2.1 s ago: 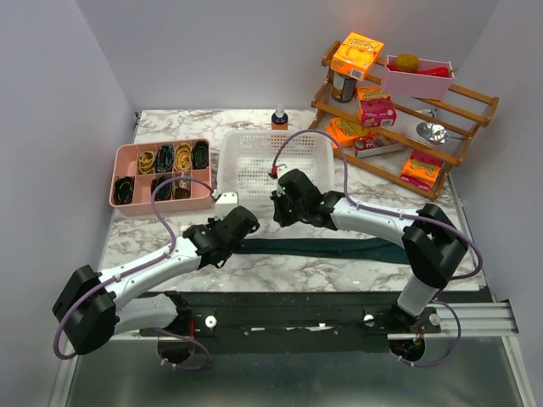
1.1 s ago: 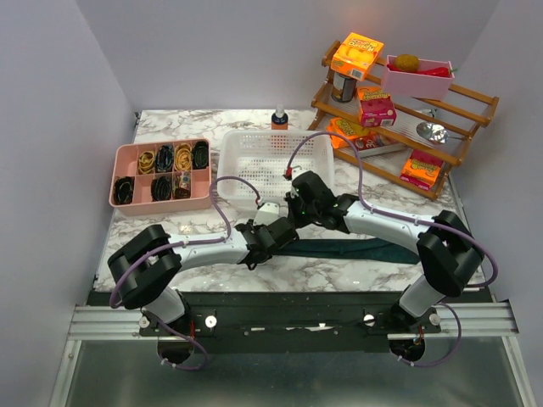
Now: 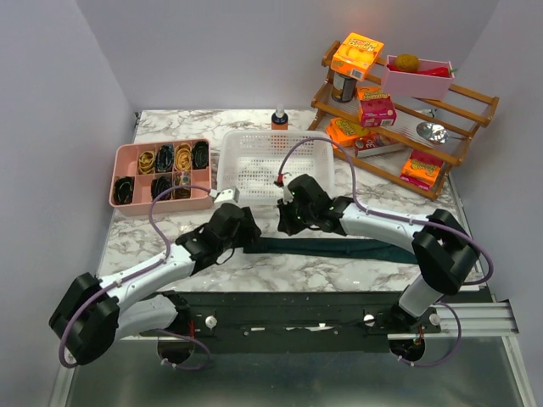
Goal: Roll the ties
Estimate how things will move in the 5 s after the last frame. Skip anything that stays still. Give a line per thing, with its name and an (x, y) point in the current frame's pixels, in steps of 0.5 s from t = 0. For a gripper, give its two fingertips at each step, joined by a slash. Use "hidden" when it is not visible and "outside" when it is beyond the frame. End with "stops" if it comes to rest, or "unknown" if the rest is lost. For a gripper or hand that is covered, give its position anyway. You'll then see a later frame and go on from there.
dark green tie: (334, 249) (334, 249) (333, 248) (331, 248) (331, 248) (329, 248) (329, 248) (329, 248) (325, 247) (315, 247) (315, 248)
robot's left gripper: (244, 233)/(260, 231) (234, 242)/(248, 237) (244, 243)/(256, 238) (246, 238)/(253, 235) (250, 236)/(250, 236) (245, 233)/(245, 233) (254, 231)/(254, 231) (259, 230)/(259, 230) (244, 232)/(244, 232) (230, 232)/(230, 232) (238, 237)/(238, 237)
robot's right gripper: (279, 228)/(279, 228) (264, 239)/(264, 239) (263, 237)/(263, 237) (263, 237)/(263, 237) (263, 237)/(263, 237) (261, 239)/(261, 239) (261, 241)/(261, 241) (261, 241)/(261, 241) (261, 233)/(261, 233) (280, 223)/(280, 223) (288, 224)/(288, 224)

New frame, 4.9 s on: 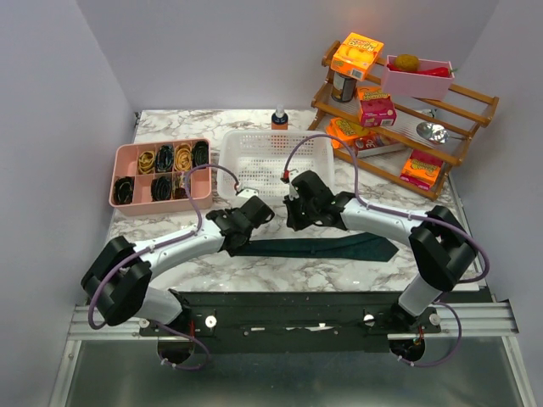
robot's left gripper: (235, 236)/(235, 236) (245, 241)/(250, 243) (251, 242)/(262, 244) (246, 230)/(264, 232) (221, 237)/(239, 231) (232, 242)/(246, 236) (235, 244)/(248, 239) (235, 243)/(248, 238) (238, 241)/(249, 237) (246, 238)/(248, 237) (244, 235)/(246, 235)
robot's right gripper: (288, 224)/(288, 224) (289, 225)/(289, 225) (290, 225)/(290, 225) (282, 229)/(282, 229) (257, 240)/(257, 240) (259, 248)/(259, 248) (258, 244)/(258, 244) (254, 235)/(254, 235) stops

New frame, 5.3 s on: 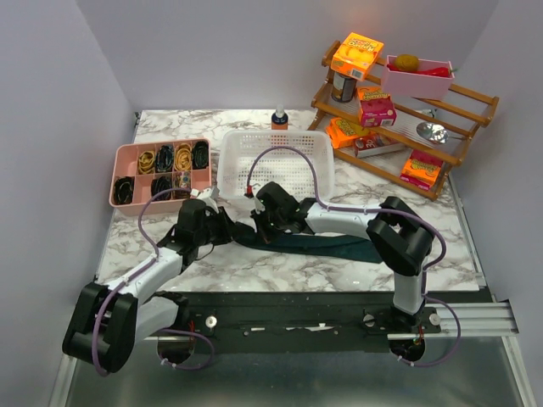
dark green tie: (313, 245) (314, 245) (315, 245) (316, 246) (316, 247) (311, 247) (303, 248) stops
robot's left gripper: (240, 230)/(242, 230) (246, 234)/(248, 234) (248, 233)/(251, 233) (250, 230)/(252, 230) (253, 231)/(255, 231) (240, 234)/(243, 234) (234, 239)/(237, 240) (234, 240)/(237, 240) (233, 240)/(235, 241) (233, 245)/(236, 245) (238, 245)/(241, 245)
robot's right gripper: (258, 239)/(258, 239) (257, 242)/(257, 242) (257, 242)/(257, 242) (257, 243)/(257, 243) (260, 244)/(260, 244) (277, 222)/(277, 222) (291, 223)/(291, 223) (281, 252)/(281, 252) (279, 255)/(279, 255) (279, 254)/(279, 254) (287, 239)/(287, 239)

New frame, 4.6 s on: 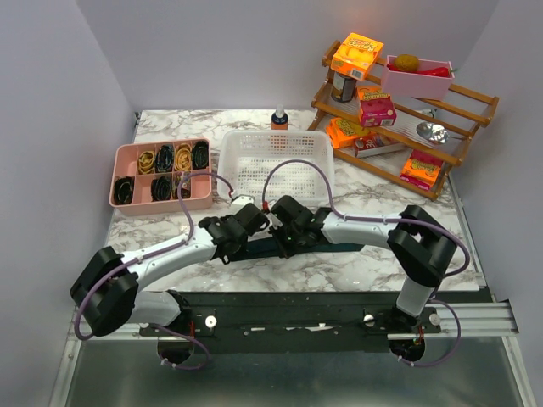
dark green tie: (299, 246) (302, 244) (307, 244) (307, 244) (308, 242) stops
robot's left gripper: (233, 245)/(236, 245) (244, 244)/(246, 245) (250, 245)/(266, 249) (254, 234)/(277, 237) (224, 234)/(247, 228) (226, 243)/(245, 235) (238, 244)/(253, 237) (241, 240)/(256, 234) (243, 240)/(256, 235) (250, 238)/(261, 234) (258, 239)/(260, 237)
robot's right gripper: (281, 254)/(281, 254) (293, 239)/(293, 239) (301, 240)/(301, 240) (298, 241)/(298, 241) (262, 234)/(262, 234) (259, 243)/(259, 243) (263, 245)/(263, 245) (261, 234)/(261, 234) (263, 233)/(263, 233) (266, 234)/(266, 234) (269, 233)/(269, 233)

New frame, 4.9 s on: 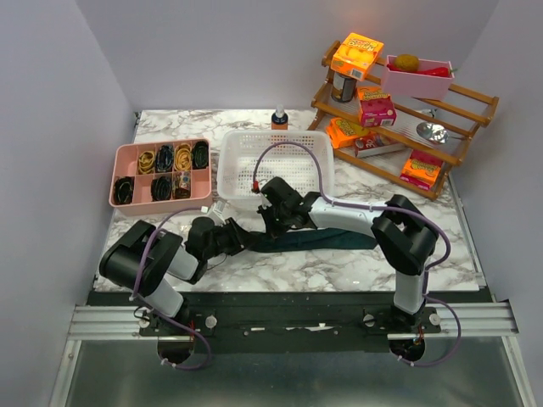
dark green tie: (311, 240) (310, 239) (310, 239) (310, 240) (309, 240) (302, 241) (293, 242) (290, 246) stops
robot's left gripper: (258, 239)/(260, 237) (255, 234)/(258, 233) (254, 232)/(258, 232) (253, 230)/(257, 230) (254, 232)/(259, 233) (251, 233)/(255, 234) (236, 234)/(240, 235) (246, 239)/(250, 241) (248, 240)/(265, 247) (252, 233)/(273, 239) (225, 232)/(246, 228)
robot's right gripper: (268, 233)/(268, 233) (270, 232)/(270, 232) (268, 235)/(268, 235) (267, 238)/(267, 238) (265, 241)/(265, 241) (269, 237)/(269, 237) (281, 227)/(281, 227) (295, 227)/(295, 227) (297, 228)/(297, 228) (294, 229)/(294, 229) (266, 229)/(266, 229)

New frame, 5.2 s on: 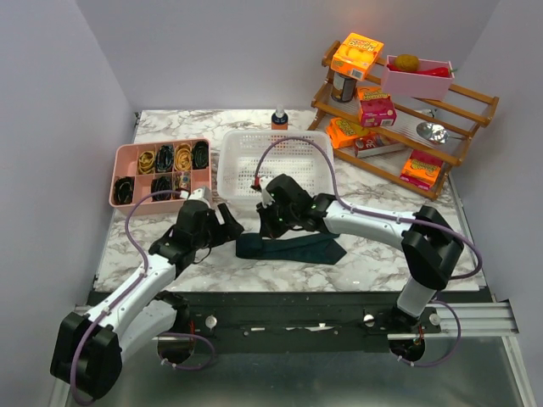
robot's left gripper: (223, 234)/(243, 228) (227, 229)/(246, 225) (229, 228)/(248, 225) (229, 227)/(248, 224) (229, 228)/(248, 225) (228, 229)/(248, 226) (227, 229)/(247, 226) (228, 232)/(247, 228) (223, 241)/(239, 233) (227, 240)/(242, 233) (239, 242)/(251, 237)
robot's right gripper: (262, 233)/(262, 233) (311, 226)/(327, 223) (330, 230)/(346, 231) (335, 231)/(335, 231) (338, 227)/(338, 227) (342, 246)/(342, 246) (332, 239)/(356, 242) (290, 229)/(291, 229) (250, 236)/(250, 236) (259, 244)/(259, 244) (261, 245)/(261, 245)

